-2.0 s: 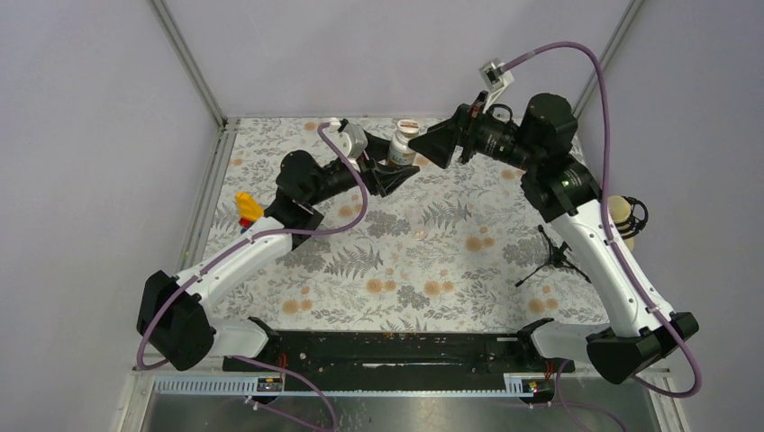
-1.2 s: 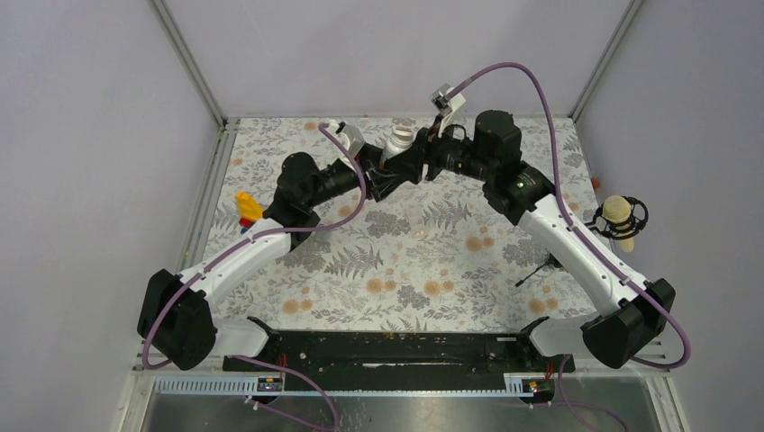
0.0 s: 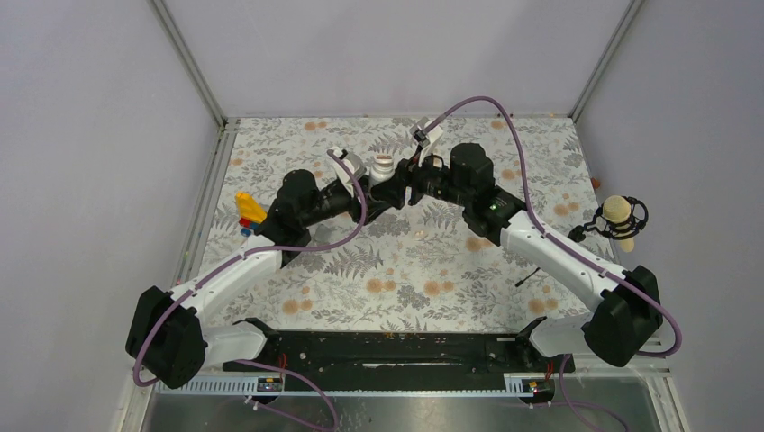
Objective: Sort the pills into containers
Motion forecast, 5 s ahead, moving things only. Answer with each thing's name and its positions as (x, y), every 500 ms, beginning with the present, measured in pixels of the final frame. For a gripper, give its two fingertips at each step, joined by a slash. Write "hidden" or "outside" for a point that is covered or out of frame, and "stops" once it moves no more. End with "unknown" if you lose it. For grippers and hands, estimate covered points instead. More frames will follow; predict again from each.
pill bottle with white cap: (382, 177) (384, 180) (389, 193) (383, 227) (380, 241) stops
robot's left gripper: (386, 185)/(396, 200) (387, 187)/(396, 203) (344, 180)/(373, 201) (325, 197)/(355, 199) (337, 231)/(362, 228) (344, 230)/(366, 224) (356, 229)/(369, 223) (362, 235)/(373, 227) (366, 240)/(373, 235) stops
robot's right gripper: (371, 188)/(384, 176) (370, 182)/(382, 172) (374, 190)/(388, 180) (373, 245)/(386, 234) (367, 250)/(388, 234) (378, 260)/(401, 245) (385, 239)/(404, 245) (382, 229)/(398, 240) (383, 234)/(391, 240) (383, 234)/(389, 238) (379, 234)/(385, 238)

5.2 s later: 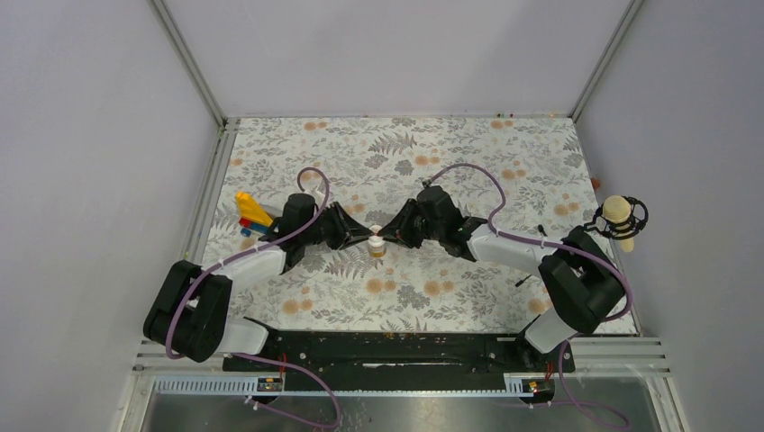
robot's left gripper: (369, 237)/(372, 234) (366, 233)/(369, 230) (356, 216)/(365, 210) (375, 200)/(388, 196) (399, 226)/(415, 222) (406, 220)/(417, 216) stops
robot's right gripper: (380, 234)/(383, 236) (379, 230)/(379, 230) (384, 206)/(400, 213) (446, 218)/(455, 222) (444, 230)/(454, 234) (438, 226)/(449, 229) (434, 221)/(445, 224) (419, 225)/(432, 229) stops

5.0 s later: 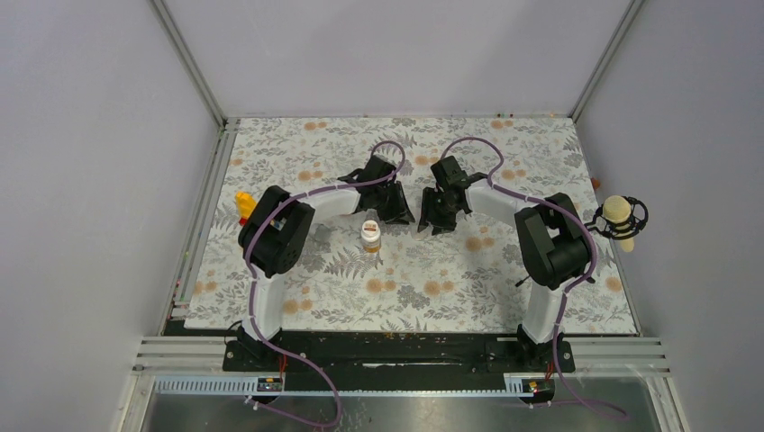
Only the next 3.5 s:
robot's left gripper: (408, 222)/(413, 220) (405, 230)/(413, 227) (410, 231)/(413, 230) (412, 230)/(413, 230) (412, 230)/(413, 230) (385, 191)/(405, 187) (308, 158)/(343, 155) (249, 196)/(288, 190)
robot's right gripper: (420, 230)/(433, 233) (419, 229)/(431, 232) (418, 229)/(428, 232) (419, 230)/(426, 233) (419, 230)/(427, 233) (422, 212)/(441, 217) (494, 168)/(530, 177) (602, 198)/(647, 218)

